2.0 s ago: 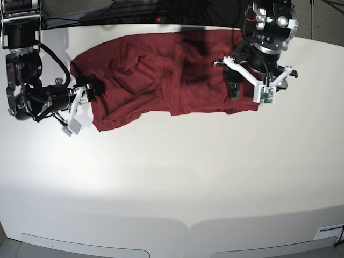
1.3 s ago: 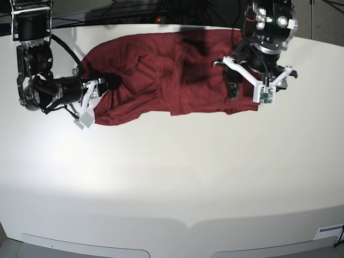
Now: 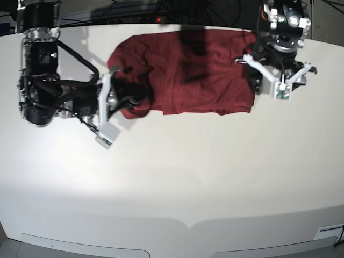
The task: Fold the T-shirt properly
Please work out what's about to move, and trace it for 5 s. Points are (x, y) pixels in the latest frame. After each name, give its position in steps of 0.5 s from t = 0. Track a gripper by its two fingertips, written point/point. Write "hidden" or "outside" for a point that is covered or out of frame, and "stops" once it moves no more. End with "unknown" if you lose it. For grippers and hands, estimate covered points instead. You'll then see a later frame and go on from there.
dark red T-shirt: (185, 73) (203, 71) (213, 72) (217, 74) stops
robot's left gripper: (277, 95)/(255, 92) (277, 66)/(259, 61) (264, 67)/(248, 63) (260, 67)/(244, 63) (259, 67)/(244, 63) (273, 69)/(257, 64) (279, 101)/(262, 95) (232, 93)/(216, 81) (235, 95)/(219, 85) (229, 90)/(225, 87) (222, 84)/(222, 84)
robot's right gripper: (144, 105)/(144, 106) (213, 95)/(212, 96) (262, 98)/(262, 99) (283, 90)/(282, 92) (309, 81)/(303, 92) (297, 95)/(289, 111) (192, 144)/(179, 154) (145, 129)/(133, 136) stops

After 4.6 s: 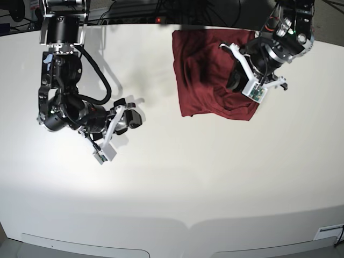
dark red T-shirt: (217, 74) (217, 74) (220, 72) (224, 71) (227, 71) stops
robot's left gripper: (230, 87)/(226, 84) (221, 82)/(221, 81) (271, 59)/(270, 59) (280, 35)/(279, 35) (313, 49)/(299, 45) (287, 96)/(277, 92) (242, 110)/(235, 106) (241, 113)/(235, 110) (242, 112)/(235, 110) (242, 110)/(235, 107) (239, 109)/(238, 108)

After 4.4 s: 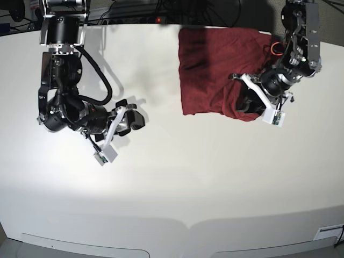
dark red T-shirt: (227, 71) (229, 71) (230, 71) (231, 71) (231, 71) (231, 71) (220, 80) (219, 82) (220, 83) (221, 84) (217, 87)
robot's left gripper: (241, 110)/(235, 108) (239, 109)/(238, 109) (265, 112)/(264, 112) (273, 98)/(262, 97) (265, 105)/(265, 105) (259, 47)/(258, 47) (257, 47)/(256, 47) (258, 81)/(258, 81) (267, 101)/(267, 101) (277, 79)/(277, 79) (241, 48)/(241, 48)
robot's right gripper: (147, 131)/(135, 139) (147, 131)/(135, 139) (147, 132)/(135, 139) (148, 134)/(137, 141) (156, 148)/(156, 148) (223, 121)/(223, 121) (196, 118)/(196, 118) (186, 107)/(186, 107) (186, 86)/(186, 86) (183, 105)/(183, 105) (160, 98)/(160, 98)

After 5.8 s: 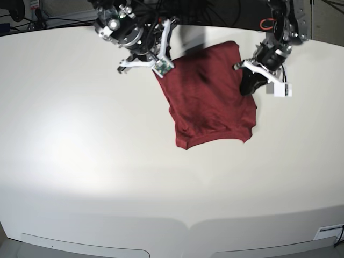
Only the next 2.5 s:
dark red T-shirt: (210, 95) (212, 102) stops
robot's left gripper: (243, 88)/(243, 88) (252, 105)/(252, 105) (282, 77)/(282, 77) (303, 8)/(303, 8) outside outside
robot's right gripper: (181, 60)/(181, 60) (184, 58)/(184, 58) (146, 75)/(146, 75) outside outside outside

